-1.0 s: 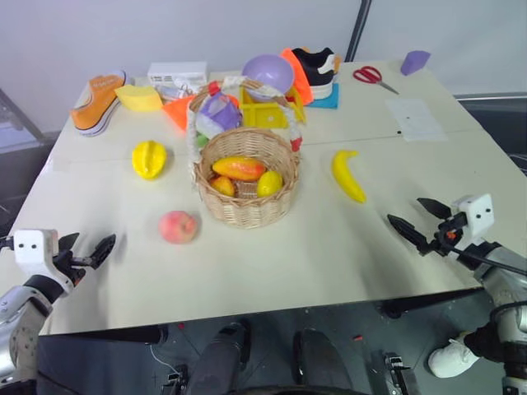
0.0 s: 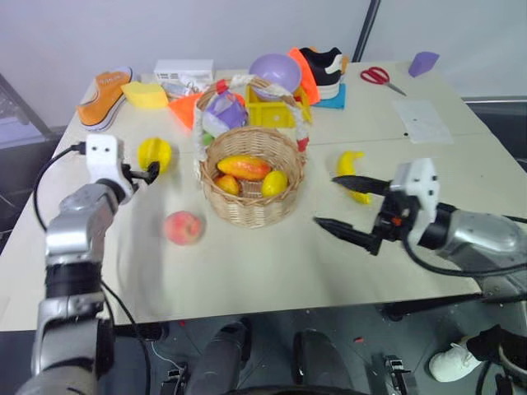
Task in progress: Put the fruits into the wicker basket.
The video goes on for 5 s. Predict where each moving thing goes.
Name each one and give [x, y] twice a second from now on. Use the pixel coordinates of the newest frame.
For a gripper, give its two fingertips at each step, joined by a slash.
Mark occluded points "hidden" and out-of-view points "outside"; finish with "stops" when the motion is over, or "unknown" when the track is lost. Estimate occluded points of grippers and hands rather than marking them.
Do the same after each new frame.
yellow starfruit: [152, 157] [148, 156] [143, 156] [164, 167] [204, 178] [244, 188] stops
pink peach: [180, 228] [180, 228] [180, 228] [180, 228] [180, 228] [180, 228] [203, 206] [232, 178] [265, 170] stops
yellow banana: [348, 176] [348, 176] [348, 176] [348, 176] [348, 176] [348, 176] [348, 176] [348, 176] [348, 176] [348, 176] [361, 162]
left gripper: [137, 160]/[157, 162] [137, 153]/[159, 156] [134, 151]/[152, 156] [129, 164]/[150, 174] [140, 175]/[162, 193] [152, 186]/[174, 211] [182, 177]/[204, 204] [214, 159]/[237, 186] [240, 142]/[263, 170] [250, 164]/[268, 200] [226, 159]/[249, 192]
right gripper: [313, 218]/[331, 179] [289, 226]/[306, 184] [277, 230]/[294, 188] [284, 223]/[302, 182] [292, 218]/[311, 178] [300, 212]/[319, 174] [298, 214]/[317, 175] [299, 214]/[318, 176] [306, 205]/[329, 172] [333, 186]/[359, 172] [357, 178]/[373, 170]

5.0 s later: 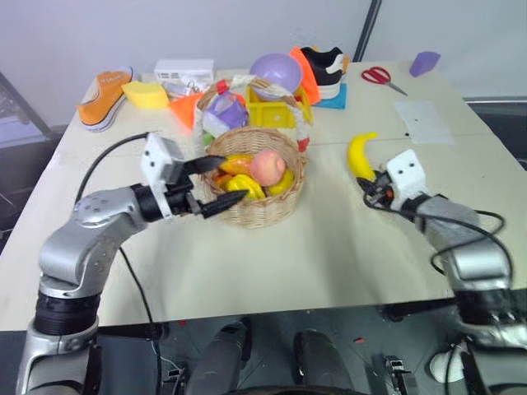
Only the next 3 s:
yellow starfruit: [244, 188] [239, 188] [239, 188] [239, 188] [298, 171] [378, 149] [380, 152]
pink peach: [267, 167] [260, 165] [260, 165] [260, 165] [326, 157] [416, 146] [426, 145]
yellow banana: [361, 162] [260, 170] [240, 170] [236, 168] [303, 154] [392, 137] [398, 142]
wicker basket: [249, 167] [249, 167] [249, 167] [249, 167] [315, 155] [402, 139] [404, 141]
left gripper: [226, 159]/[249, 192] [194, 165]/[215, 196] [198, 167]/[221, 198] [213, 166]/[234, 195] [222, 167]/[244, 195] [223, 171]/[244, 197] [188, 186]/[211, 205]
right gripper: [357, 178]/[373, 170] [265, 195]/[282, 176] [228, 184]/[249, 149] [265, 152]/[292, 128] [342, 141]/[363, 123] [434, 153]/[450, 134] [415, 185]/[442, 167]

